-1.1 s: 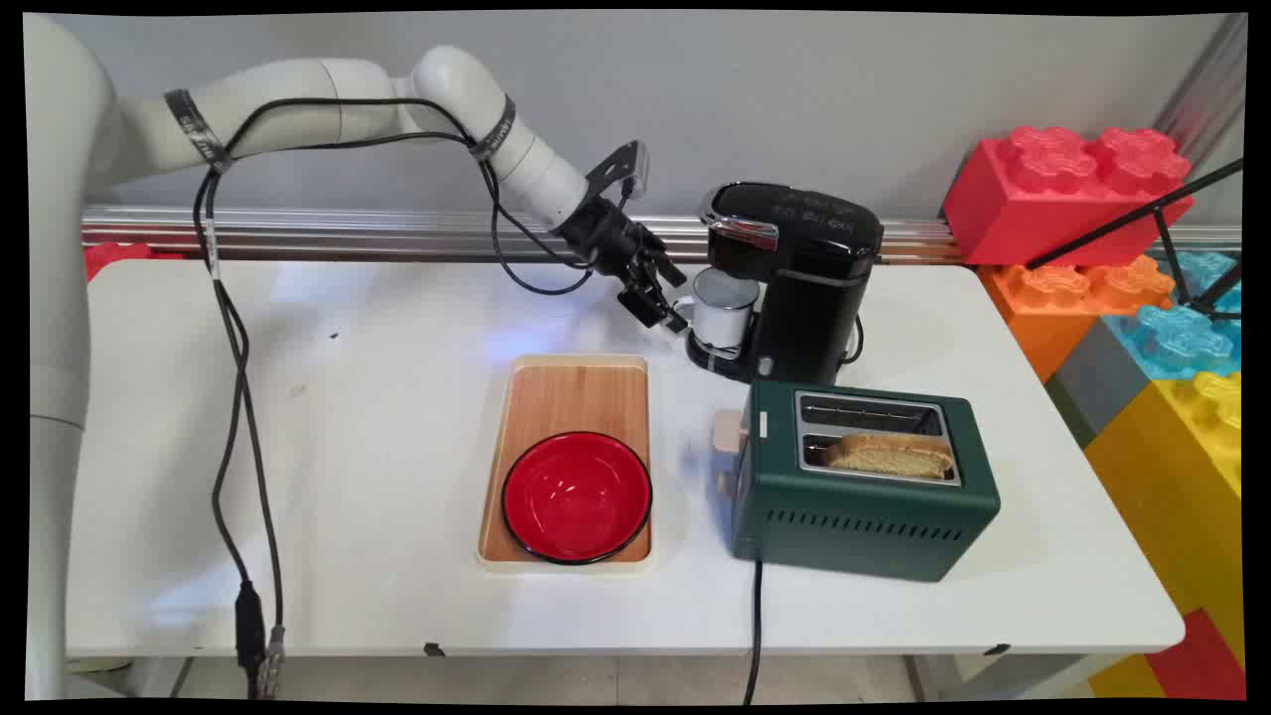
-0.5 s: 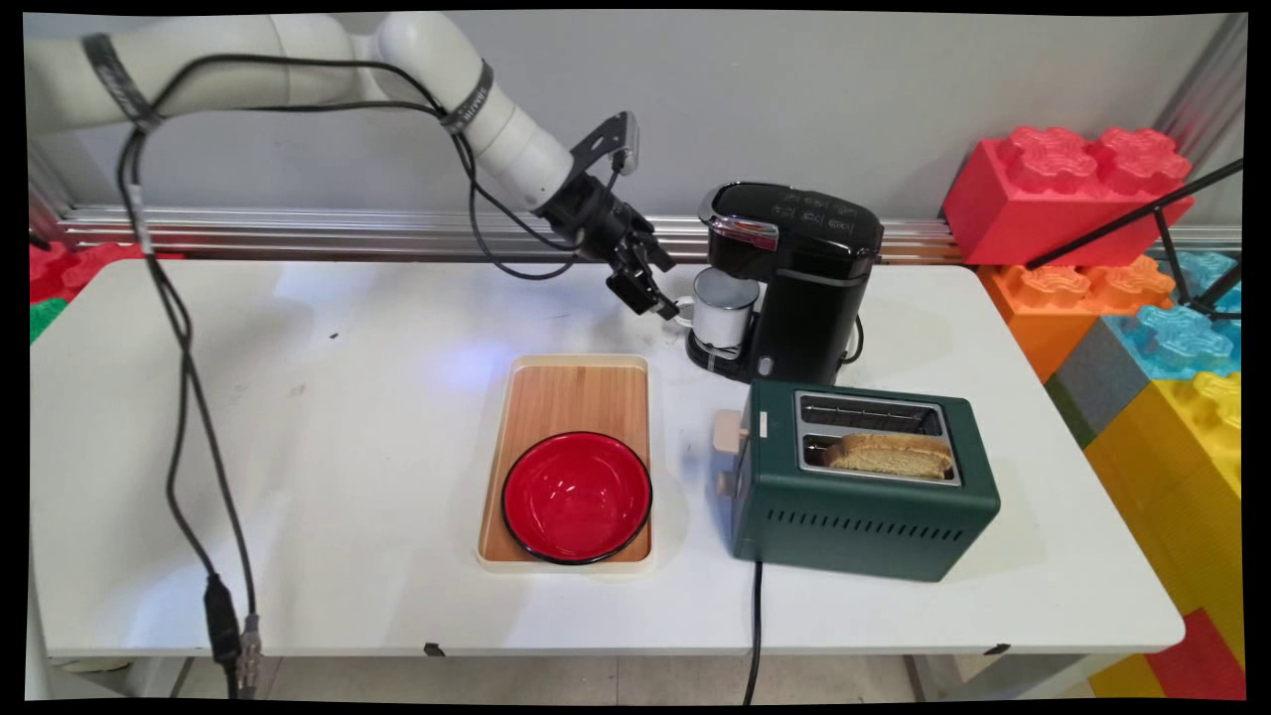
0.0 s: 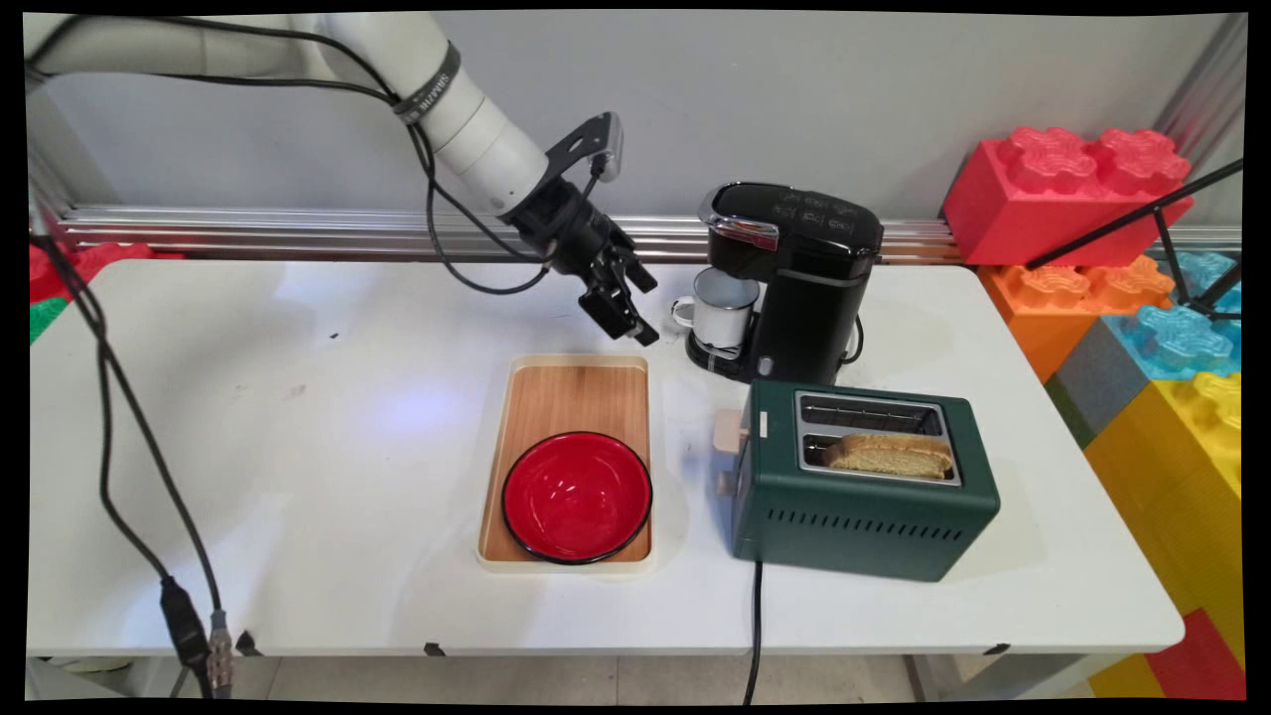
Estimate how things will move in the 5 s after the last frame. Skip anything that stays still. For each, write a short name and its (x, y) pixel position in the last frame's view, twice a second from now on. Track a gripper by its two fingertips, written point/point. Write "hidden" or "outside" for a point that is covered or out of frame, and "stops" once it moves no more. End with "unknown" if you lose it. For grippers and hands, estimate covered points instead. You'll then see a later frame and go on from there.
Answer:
beige toaster lever: (727, 431) (727, 431) (727, 431) (727, 431) (727, 431) (727, 431) (727, 431) (727, 435) (726, 445) (724, 456) (723, 463)
black robot gripper: (651, 338)/(651, 286) (659, 375)/(663, 316) (668, 389)/(672, 346) (676, 402)/(680, 377) (685, 415)/(689, 407) (702, 421)/(706, 413) (718, 424)/(722, 416) (728, 431)/(732, 423) (731, 439)/(735, 431) (731, 448)/(735, 440) (731, 453)/(735, 445)

